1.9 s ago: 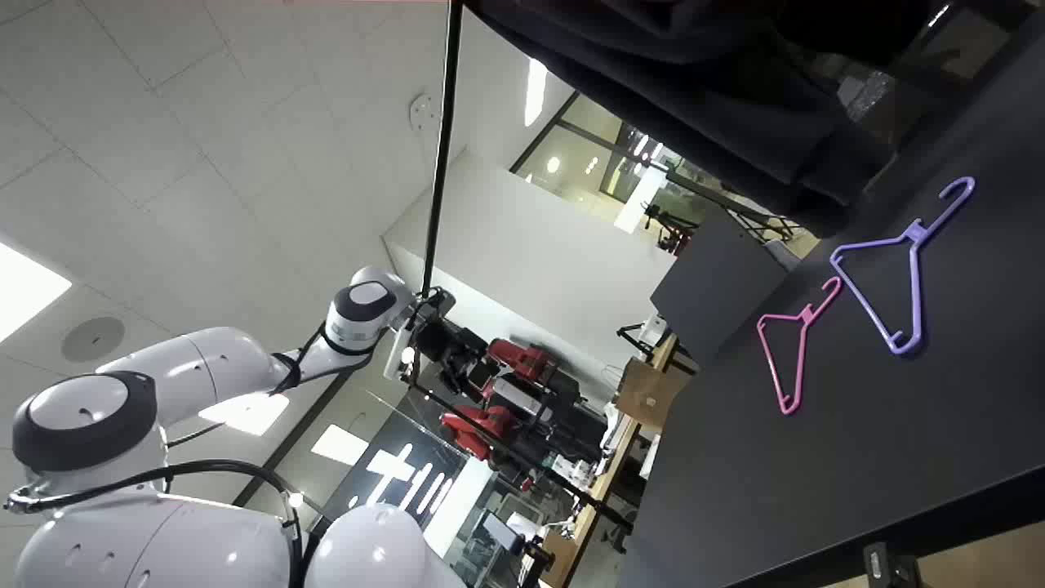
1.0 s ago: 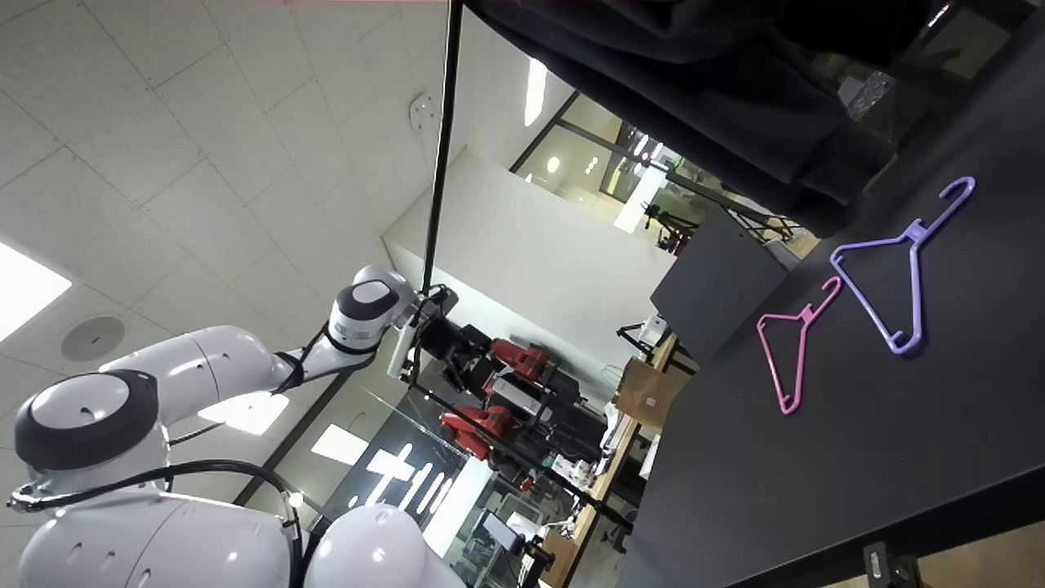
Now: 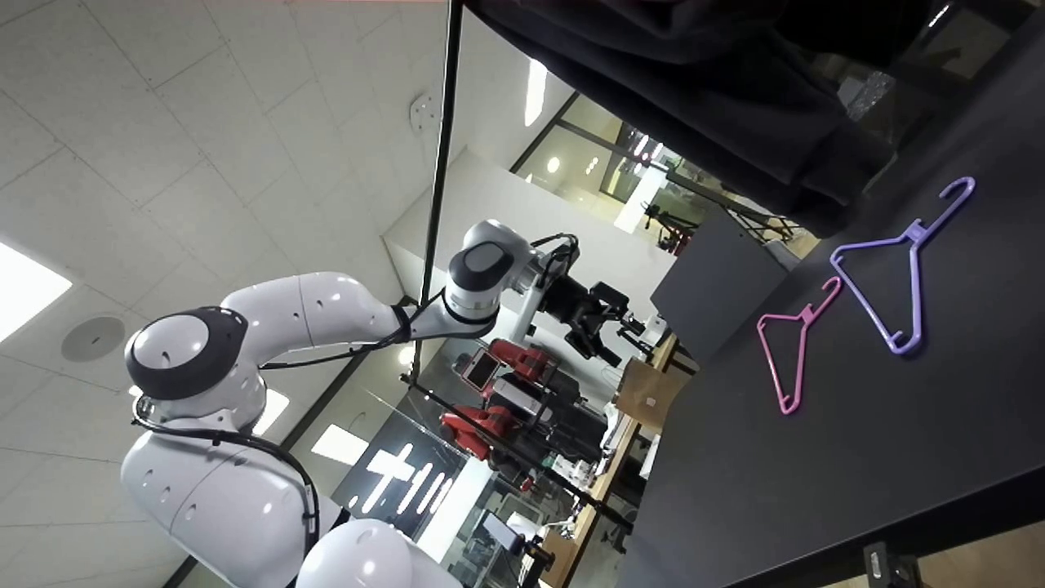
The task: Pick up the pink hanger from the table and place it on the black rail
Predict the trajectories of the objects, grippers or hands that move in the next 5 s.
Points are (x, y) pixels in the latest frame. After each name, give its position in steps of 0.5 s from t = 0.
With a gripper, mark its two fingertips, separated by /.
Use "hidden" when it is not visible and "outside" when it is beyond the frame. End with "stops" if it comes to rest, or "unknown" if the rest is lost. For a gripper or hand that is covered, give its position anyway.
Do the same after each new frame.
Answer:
pink hanger: (797, 341) (797, 341) (797, 341) (797, 341) (797, 341) (797, 341) (797, 341) (801, 336) (813, 326) (773, 334) (712, 323)
purple hanger: (898, 268) (898, 268) (898, 268) (898, 268) (898, 268) (898, 268) (898, 268) (903, 266) (945, 238) stops
gripper: (642, 332)/(620, 362) (636, 329)/(615, 359) (679, 331)/(654, 358) (748, 343)/(718, 366) (789, 348)/(757, 367) (811, 353)/(777, 370) (822, 360)/(792, 375) (816, 364)/(804, 370) (811, 368)/(808, 369) (753, 362)/(750, 365) (679, 335)/(678, 339)

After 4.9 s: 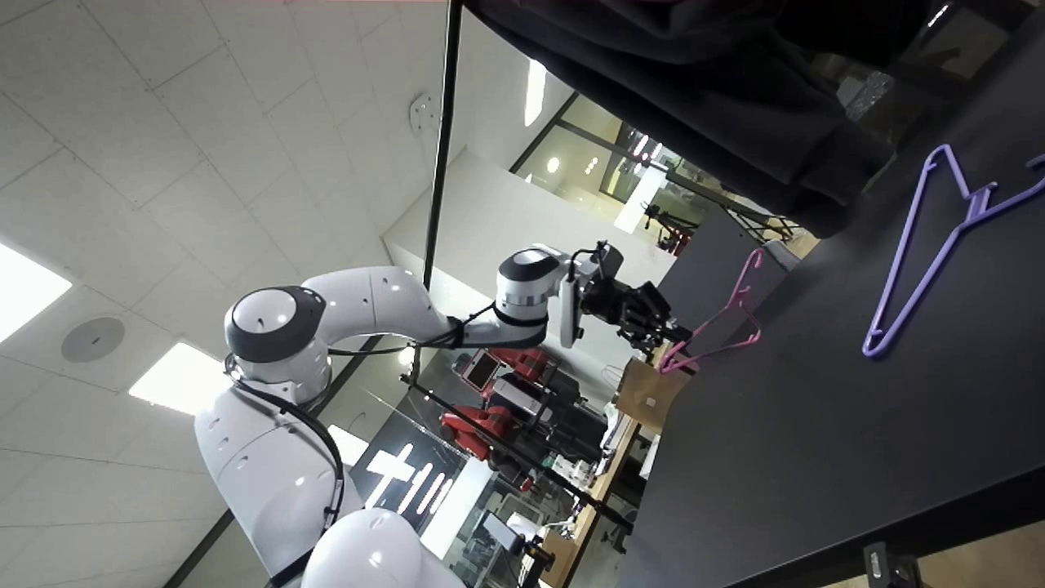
pink hanger: (720, 322) (658, 333) (607, 325) (593, 320) (586, 317) (586, 317) (580, 312) (554, 314) (524, 310) (492, 300) (470, 295)
gripper: (690, 337)/(689, 341) (619, 333)/(618, 337) (575, 315)/(575, 320) (546, 303)/(547, 308) (546, 305)/(547, 310) (546, 305)/(547, 310) (547, 307)/(548, 311) (529, 319)/(531, 323) (496, 317)/(498, 320) (457, 310)/(461, 313) (428, 325)/(433, 327)

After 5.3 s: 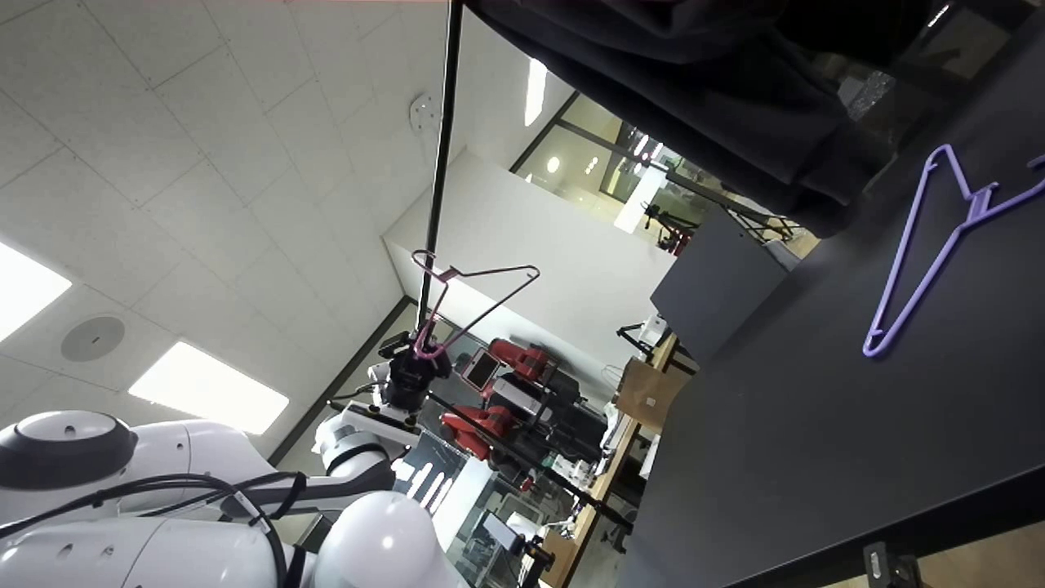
pink hanger: (465, 297) (460, 285) (455, 273) (453, 266) (451, 261) (457, 253) (466, 245) (475, 236) (481, 230) stops
gripper: (427, 322)/(431, 324) (421, 306)/(425, 308) (423, 291)/(427, 293) (430, 282)/(434, 284) (431, 279)/(436, 280) (433, 271)/(437, 272) (448, 261)/(452, 262) (456, 254)/(460, 256) (461, 250)/(471, 254) (431, 251)/(466, 263) (416, 265)/(460, 281)

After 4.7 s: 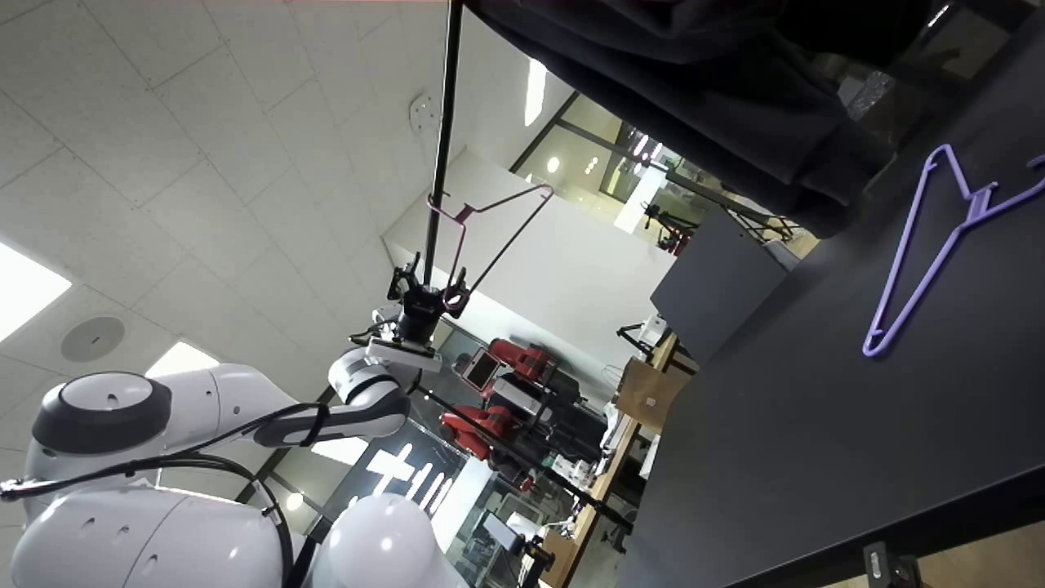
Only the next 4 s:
pink hanger: (483, 234) (486, 227) (481, 244) (477, 263) stops
gripper: (421, 255)/(463, 270) (416, 270)/(460, 287) (421, 284)/(462, 302) (428, 291)/(466, 310) (428, 291)/(466, 310) (428, 291)/(466, 306) (437, 299)/(473, 316) (457, 326)/(488, 350) (465, 338)/(492, 368)

